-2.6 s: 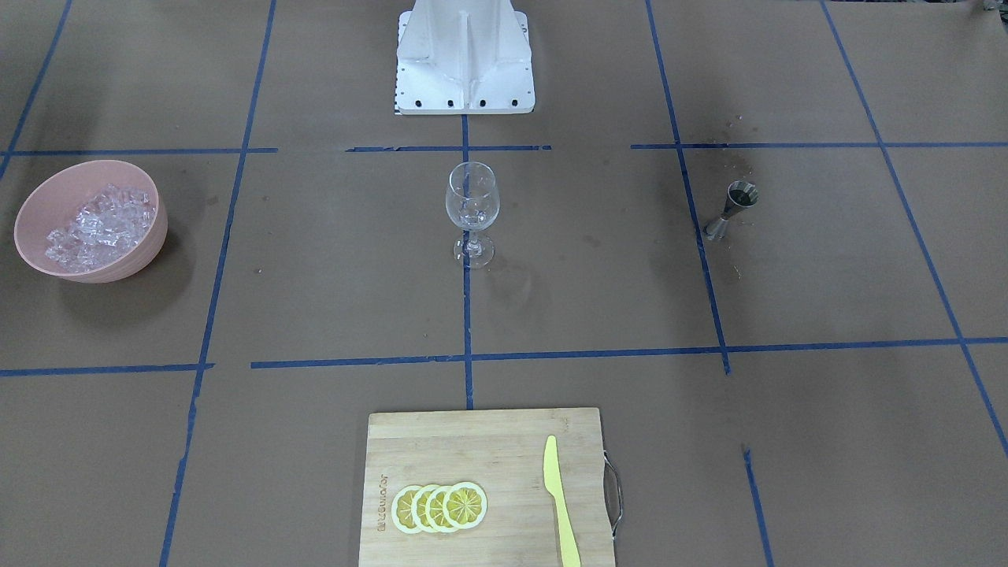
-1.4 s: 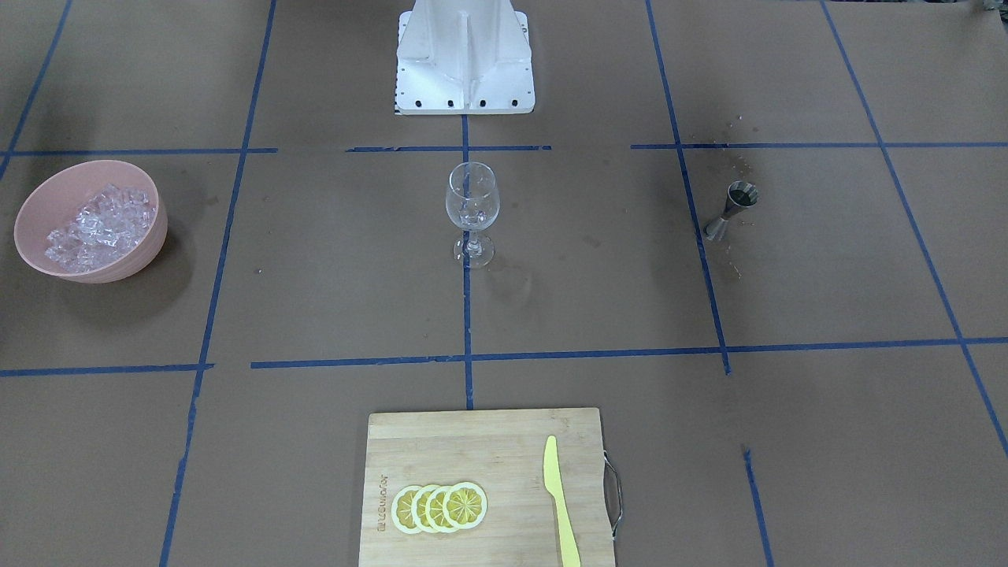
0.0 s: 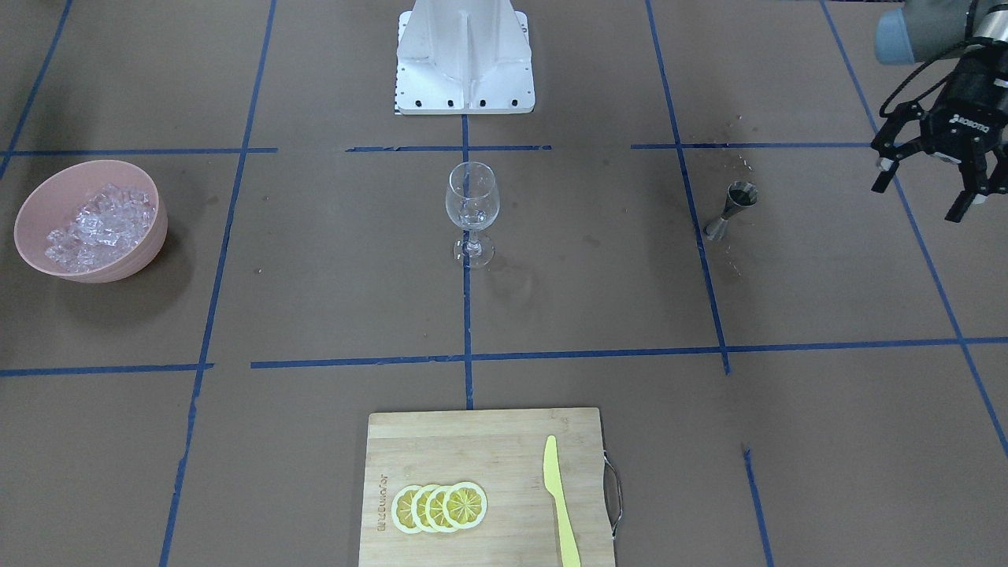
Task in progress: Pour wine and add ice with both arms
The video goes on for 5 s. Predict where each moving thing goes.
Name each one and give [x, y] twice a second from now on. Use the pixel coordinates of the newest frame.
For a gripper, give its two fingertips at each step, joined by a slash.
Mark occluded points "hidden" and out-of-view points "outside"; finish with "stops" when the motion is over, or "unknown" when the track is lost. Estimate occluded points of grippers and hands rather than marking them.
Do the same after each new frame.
steel jigger: [731, 209] [731, 209] [731, 209] [731, 209] [731, 209] [731, 209] [731, 209] [731, 209] [732, 206] [723, 192] [709, 181]
robot's left gripper: [951, 221]/[881, 194] [859, 212]/[796, 195] [807, 201]/[751, 191] [788, 200]/[733, 192] [768, 209]/[714, 202] [751, 219]/[704, 213] [736, 224]/[716, 221] [737, 223]/[716, 221] [733, 221]/[721, 220] [733, 208]/[721, 205] [709, 199]/[697, 194]

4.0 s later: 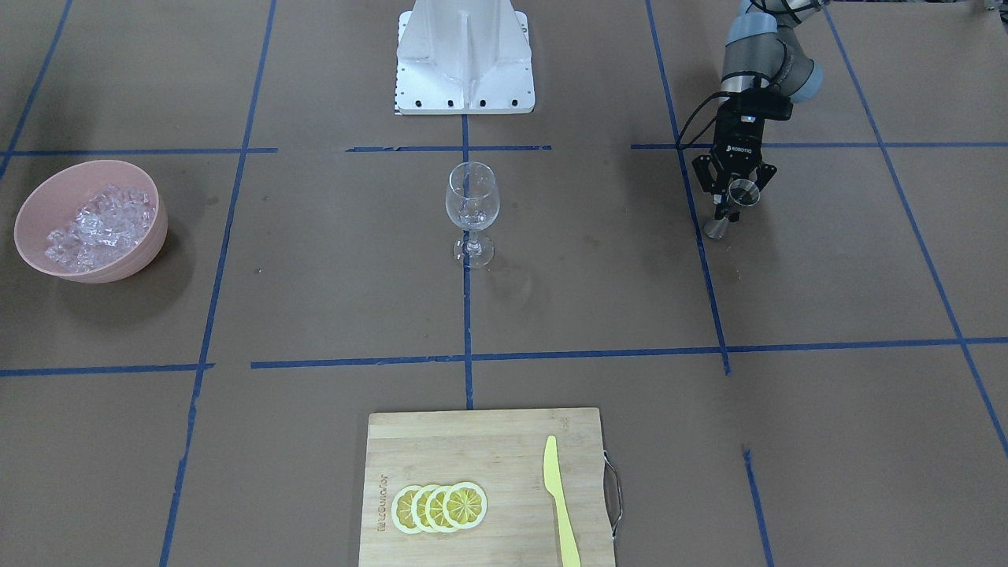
steel jigger: [732, 206] [723, 192] [709, 180] [646, 193] [602, 196] [566, 196] [533, 191] [517, 173] stops
robot's left gripper: [733, 222]/[721, 220] [734, 208]/[721, 205] [710, 199]/[697, 194] [654, 214]/[640, 210] [577, 217]/[564, 213] [547, 215]/[535, 213] [543, 207]/[534, 208] [522, 183]/[517, 187] [523, 177]/[519, 182] stops

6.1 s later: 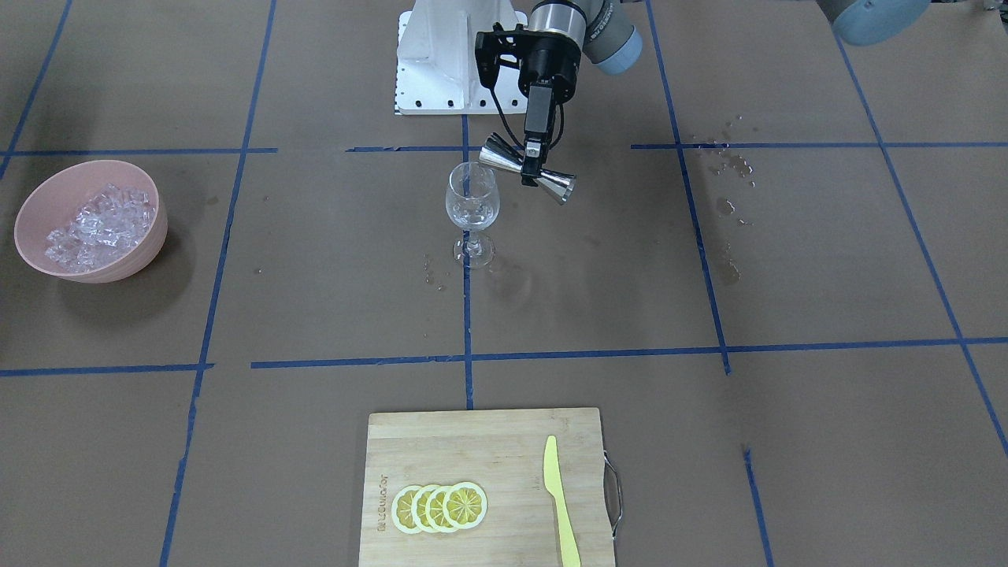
steel jigger: [528, 169] [541, 160] [557, 152] [612, 171] [662, 183] [705, 186] [748, 190] [770, 196] [757, 205] [744, 214] [734, 220]
robot's left gripper: [531, 179]/[532, 185] [539, 165]/[537, 173] [559, 163]/[554, 171] [603, 183]/[595, 187] [692, 194]/[681, 194] [780, 174]/[767, 173] [757, 194]/[745, 188] [782, 221]/[770, 217] [765, 239]/[753, 235] [745, 236]/[733, 233] [729, 235]/[718, 231]

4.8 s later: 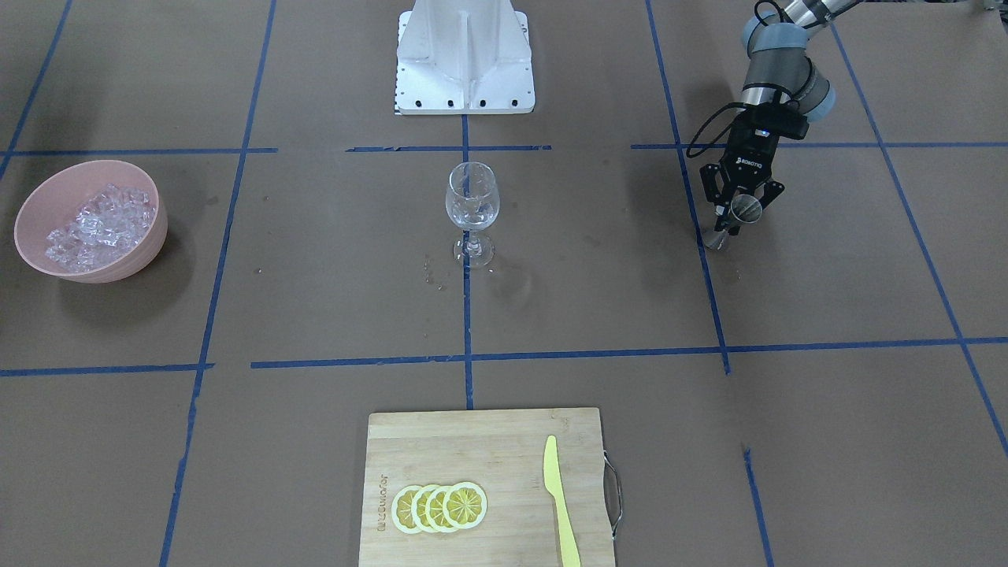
robot's left gripper: [732, 235]/[720, 232] [729, 235]/[717, 232] [736, 234]/[708, 226] [759, 224]/[707, 210] [787, 209]/[730, 197] [798, 227]/[738, 208] [914, 286]/[840, 265] outside outside outside outside

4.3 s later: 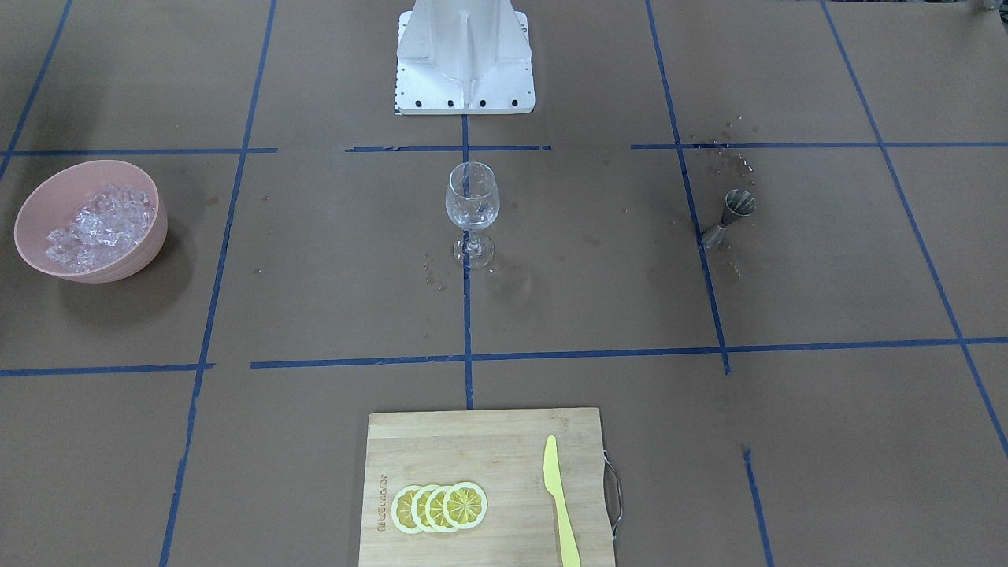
clear ice cube: [90, 224] [90, 224] [90, 224] [90, 224] [90, 224] [90, 224] [90, 224] [90, 223] [93, 222] [97, 221] [167, 201]
robot's right gripper: outside outside outside [79, 201]/[21, 199] [112, 218]/[62, 215] [113, 220]/[70, 218] [108, 222]/[74, 222] [108, 223]/[77, 223] [100, 225]/[81, 225] [97, 221]/[79, 221] [153, 217]/[134, 219]

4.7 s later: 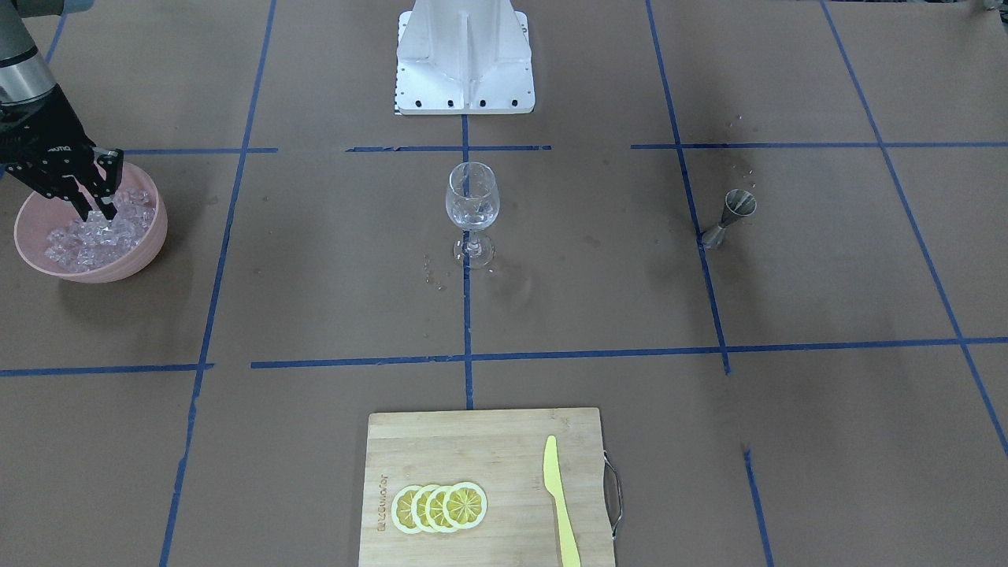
clear ice cube: [98, 221] [208, 189] [317, 158] [397, 149] [448, 161] [470, 177] [470, 196] [471, 213] stops
robot's right gripper: [112, 219]/[94, 221] [187, 207]/[167, 209] [323, 155]/[303, 157] [441, 147]/[421, 148] [479, 163]/[460, 163] [482, 167]/[463, 167] [500, 162]/[447, 162] [479, 170]/[412, 171] [315, 232]/[238, 239] [39, 262]/outside outside

